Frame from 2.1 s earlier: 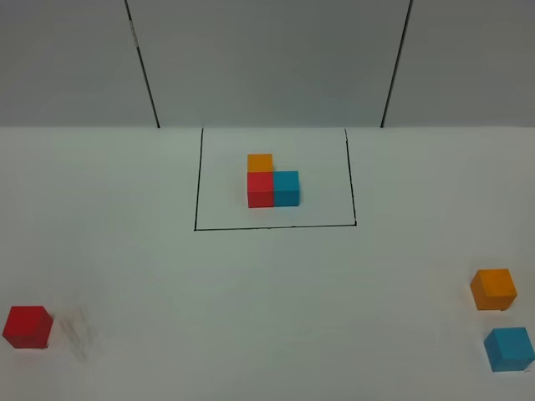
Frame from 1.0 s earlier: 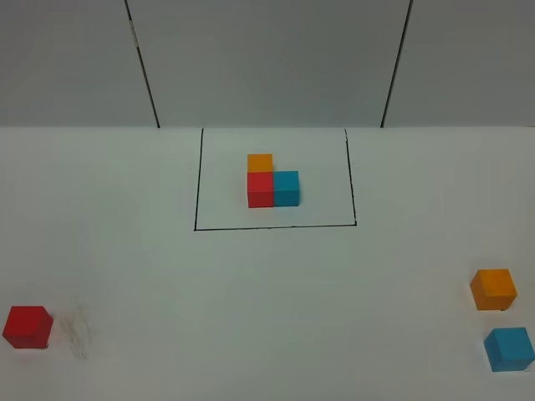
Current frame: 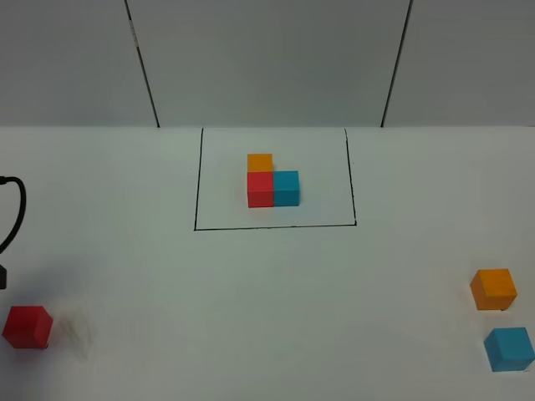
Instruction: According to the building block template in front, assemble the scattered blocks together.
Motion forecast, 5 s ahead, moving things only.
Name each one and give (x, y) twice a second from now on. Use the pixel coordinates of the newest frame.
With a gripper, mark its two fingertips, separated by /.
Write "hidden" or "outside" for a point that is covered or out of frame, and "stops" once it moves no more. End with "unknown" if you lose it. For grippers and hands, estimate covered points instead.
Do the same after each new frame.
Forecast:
red cube: (28, 327) (28, 327) (28, 327) (28, 327) (25, 316) (107, 266) (228, 262) (270, 312) (268, 324) (251, 327) (241, 326)
left gripper: outside (21, 312)/(0, 312) (29, 322)/(0, 322) (42, 334)/(4, 332) (41, 325)/(2, 323) (112, 280)/(94, 264) (222, 279)/(225, 251) (265, 326)/(267, 299) (265, 339)/(266, 311) (249, 344)/(248, 315) (240, 345)/(237, 316)

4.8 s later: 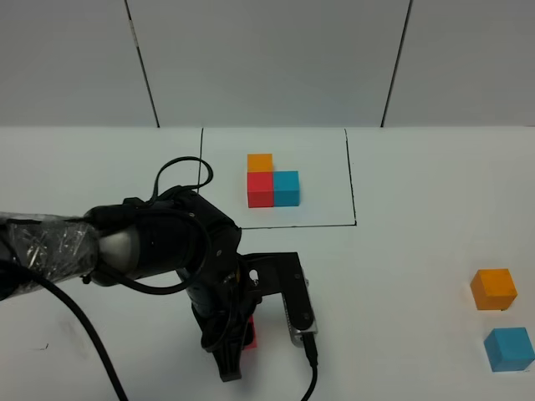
red cube: (239, 327) (243, 325) (230, 335) (225, 340) stops
left gripper: (238, 345)/(236, 317) (242, 345)/(239, 316) (232, 351)/(228, 323) (228, 355)/(225, 327) (226, 364)/(222, 324) (185, 327)/(183, 280) (119, 254)/(121, 212) outside outside outside outside

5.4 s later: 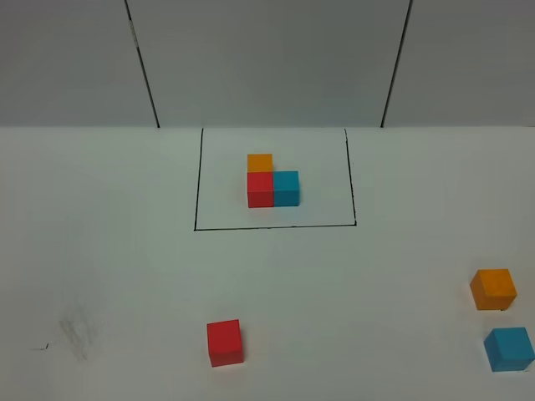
blue cube: (509, 349) (509, 349) (509, 349) (509, 349) (509, 349) (509, 349) (509, 349) (509, 349) (515, 363) (466, 364) (397, 352)
right gripper: outside outside outside outside (519, 331)/(533, 331) (504, 336)/(533, 336) (484, 343)/(533, 343) (478, 353)/(533, 352) (494, 367)/(533, 365) (453, 376)/(480, 360) (391, 374)/(407, 344)

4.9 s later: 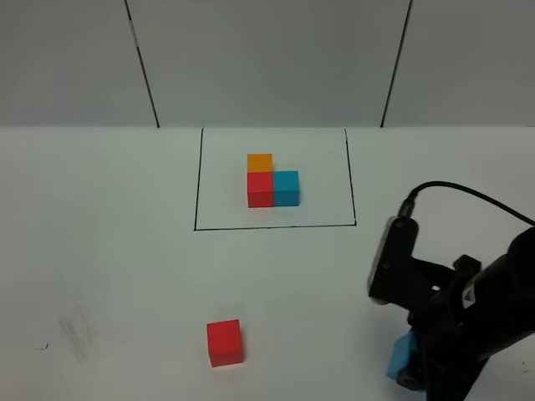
blue cube: (410, 360) (336, 314) (310, 324) (291, 333) (276, 334) (269, 333) (262, 336) (257, 339) stops
right gripper: (403, 382)/(420, 352) (333, 334)/(340, 304) (308, 339)/(307, 312) (290, 347)/(289, 320) (276, 348)/(274, 321) (270, 347)/(267, 320) (263, 350)/(261, 323) (260, 353)/(257, 325) (260, 355)/(257, 327) (257, 354)/(254, 326) (255, 357)/(252, 319)

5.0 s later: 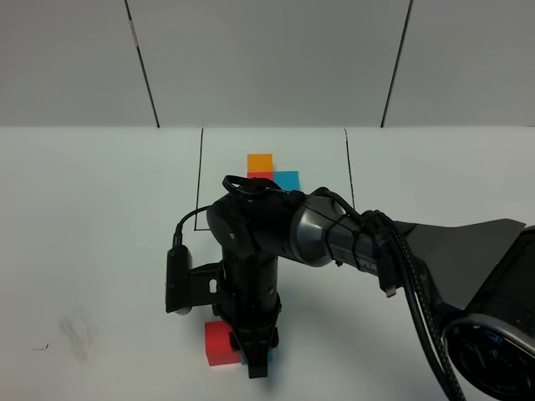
orange cube: hidden hidden hidden (493, 289) (493, 289) (493, 289) (495, 289) (501, 296) (481, 286) (406, 240) (301, 241)
right gripper: (255, 357)/(252, 319) (242, 343)/(243, 306) (351, 289)/(376, 268) (461, 235)/(508, 230) (478, 245)/(533, 244) (473, 272)/(532, 270) (473, 290)/(527, 288) (483, 301)/(525, 295) (462, 291)/(506, 283) (384, 246)/(430, 238) (280, 245)/(323, 242)

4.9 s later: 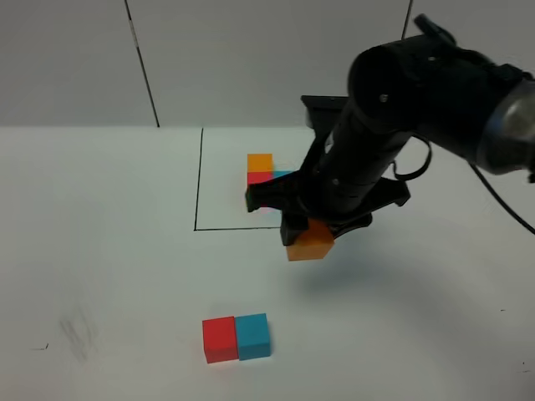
orange cube: (308, 238) (263, 255) (236, 274) (220, 288) (216, 296) (222, 302) (220, 308) (217, 315) stops
right gripper: (288, 243)/(331, 238) (242, 258)/(282, 260) (217, 279)/(255, 276) (202, 294)/(238, 290) (199, 302)/(235, 298) (204, 308)/(240, 305) (202, 314)/(238, 312) (199, 321)/(235, 318) stops

